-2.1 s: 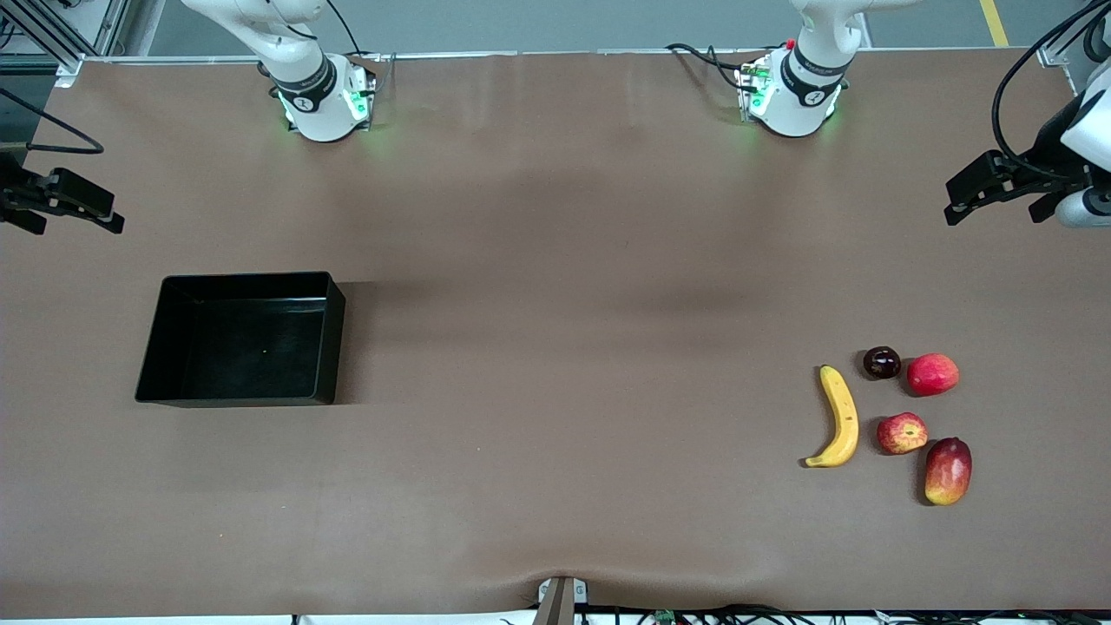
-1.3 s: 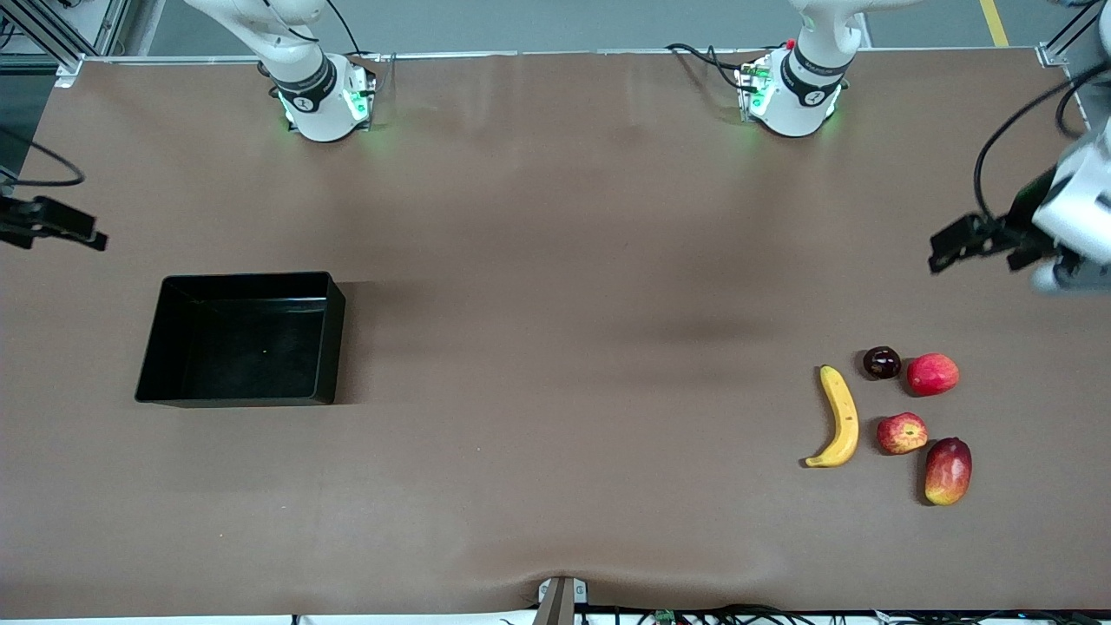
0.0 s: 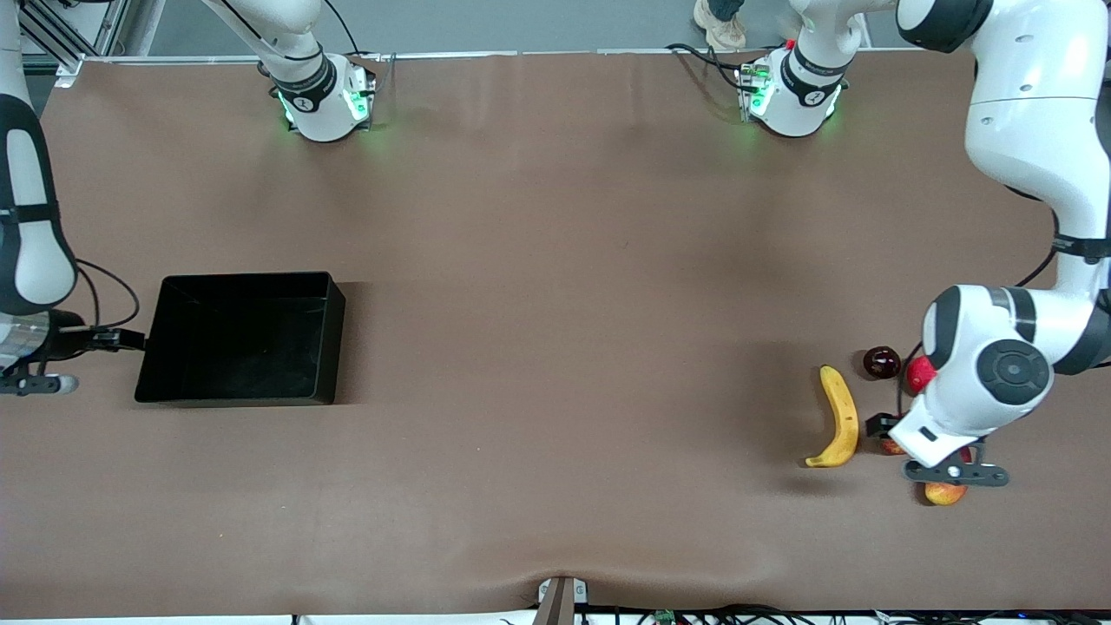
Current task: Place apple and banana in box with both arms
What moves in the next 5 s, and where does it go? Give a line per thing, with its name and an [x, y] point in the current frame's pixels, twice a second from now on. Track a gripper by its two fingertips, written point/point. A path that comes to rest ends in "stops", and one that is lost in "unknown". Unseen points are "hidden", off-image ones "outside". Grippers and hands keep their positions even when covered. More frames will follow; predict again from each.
black box: [241, 340] [241, 340] [260, 334] [343, 336] [455, 344] [525, 347] [572, 346] [611, 345] stops
red-yellow apple: [901, 432] [901, 432] [900, 433] [897, 436] [908, 444] [863, 426] [774, 389] [701, 359] hidden hidden hidden
robot's left gripper: [880, 438]/[937, 441] [891, 439]/[945, 439] [878, 436]/[929, 435] [880, 435]/[917, 434] [891, 449]/[929, 449] [884, 429]/[928, 430] [783, 387]/[825, 385] [673, 352]/[710, 348] [632, 342]/[666, 340] [632, 330]/[665, 328] [653, 345]/[705, 338]
robot's right gripper: [114, 347]/[148, 346] [160, 338]/[163, 338] [162, 336]/[164, 336] [241, 349]/[243, 348] [360, 346]/[363, 346] [473, 337]/[476, 337] [520, 329]/[525, 329] [500, 340]/[540, 342] [406, 358]/[460, 365] [265, 336]/[321, 352] [138, 288]/[206, 295]

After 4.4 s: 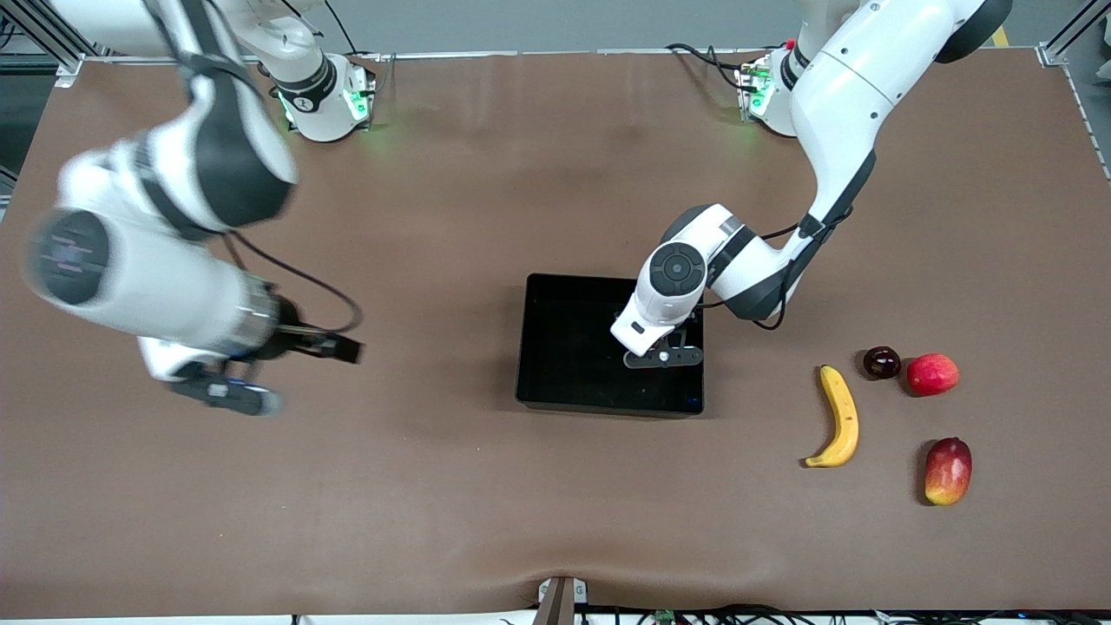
yellow banana: [838, 418] [838, 418] [838, 418] [838, 418] [838, 417] [838, 414] [792, 386] [682, 350] [622, 348] [581, 348] [581, 350]
robot's left gripper: [632, 330]/[665, 329] [639, 341]/[688, 336] [778, 379]/[837, 375] [859, 409]/[914, 414] [832, 415]/[874, 419] [840, 419]/[857, 421] [805, 381]/[826, 383] [660, 330]/[679, 330] [585, 337]/[603, 336] [581, 347]/[597, 346] [581, 359]/[611, 357]
robot's right gripper: [297, 341]/[353, 356] [148, 300]/[215, 308] [64, 239]/[137, 240] [29, 219]/[104, 220] [35, 223]/[111, 223] stops

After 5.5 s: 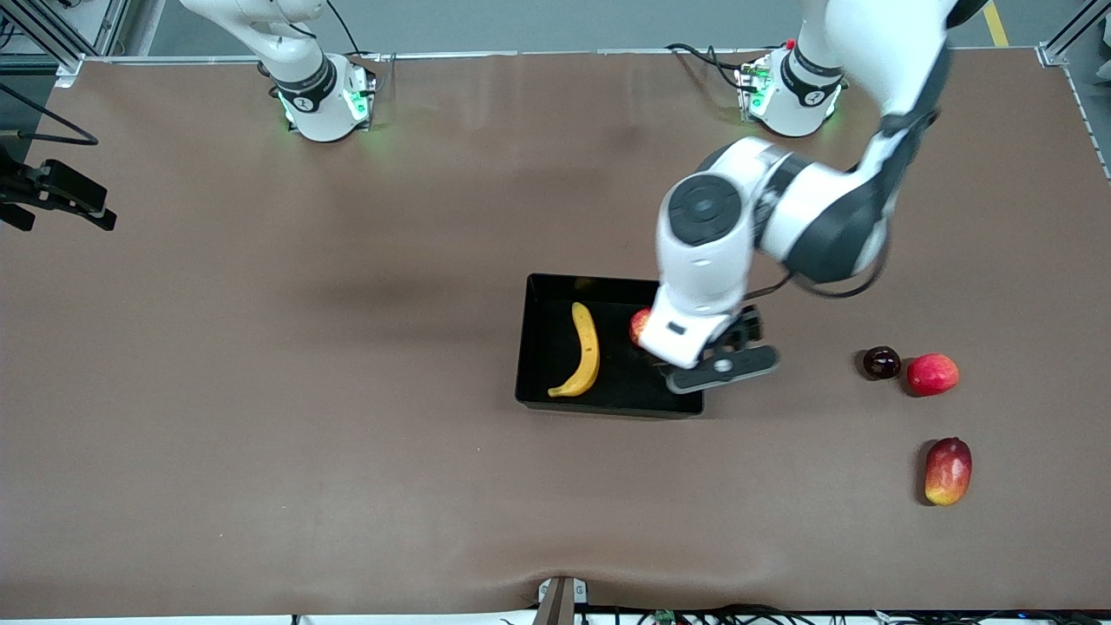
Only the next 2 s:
robot's left gripper: [673, 364]/[732, 350] [773, 340]/[842, 327] [864, 322]/[940, 315] [896, 273]/[972, 268] [921, 219]/[994, 217]

